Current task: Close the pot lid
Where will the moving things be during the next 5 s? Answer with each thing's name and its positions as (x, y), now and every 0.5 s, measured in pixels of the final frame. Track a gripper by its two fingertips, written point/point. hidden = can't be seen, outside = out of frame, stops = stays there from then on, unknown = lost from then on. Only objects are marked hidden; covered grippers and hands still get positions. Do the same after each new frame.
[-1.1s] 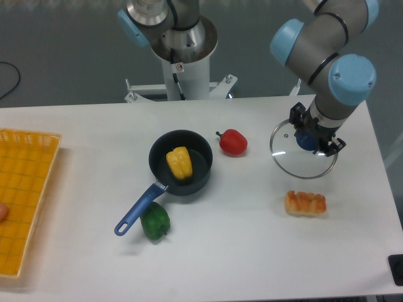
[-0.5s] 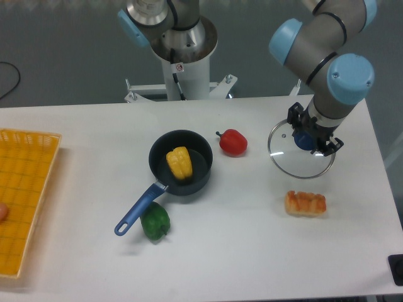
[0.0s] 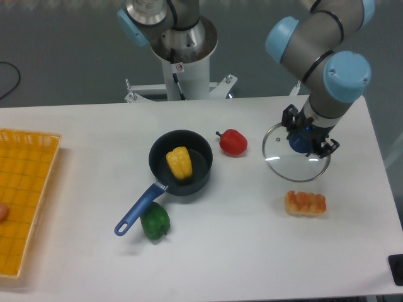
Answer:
glass pot lid with blue knob: (296, 152) (262, 157) (228, 163) (198, 166) (187, 161) (185, 158) (185, 159) (184, 158) stops
gripper: (315, 154)/(298, 140) (279, 168)/(262, 154) (242, 172)/(225, 159) (209, 169)/(192, 157) (197, 164)/(182, 151) (198, 161)/(183, 149) (199, 163)/(185, 151) (197, 162)/(183, 150) stops

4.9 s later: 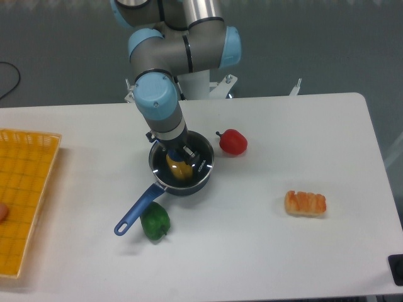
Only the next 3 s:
gripper: (195, 164)/(181, 152) (195, 163)/(182, 151) (193, 163)/(181, 150) (195, 164)/(181, 150) (201, 167)/(179, 146) (214, 174)/(190, 154) (240, 172)/(213, 152)

